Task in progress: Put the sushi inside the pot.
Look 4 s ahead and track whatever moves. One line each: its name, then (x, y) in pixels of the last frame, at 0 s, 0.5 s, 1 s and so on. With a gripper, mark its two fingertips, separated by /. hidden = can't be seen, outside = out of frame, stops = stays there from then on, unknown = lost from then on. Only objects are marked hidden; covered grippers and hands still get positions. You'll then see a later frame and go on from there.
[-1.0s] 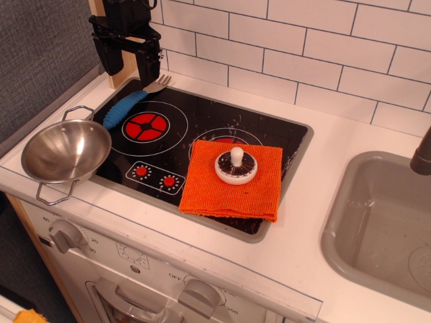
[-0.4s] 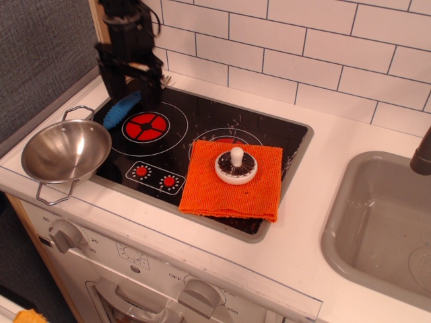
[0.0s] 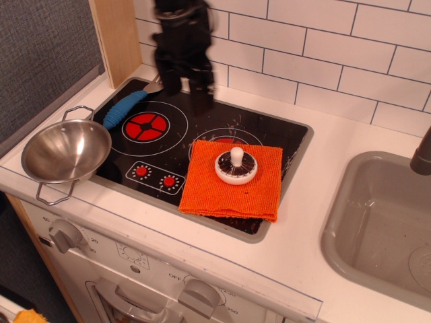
white toy mushroom: (236, 166) (236, 166) (236, 166) (236, 166) (234, 165) (175, 130) (95, 113) (86, 129) (77, 145)
orange cloth: (232, 180) (232, 180) (232, 180) (232, 180) (232, 180) (195, 169) (172, 163) stops
black robot gripper: (172, 93)/(203, 111) (218, 118)/(243, 145) (230, 133)/(249, 158) (225, 145)/(245, 170) (228, 159)/(236, 171) (169, 124)/(177, 135) (90, 107)/(96, 118) (75, 117)/(89, 126) (60, 127)/(82, 134)

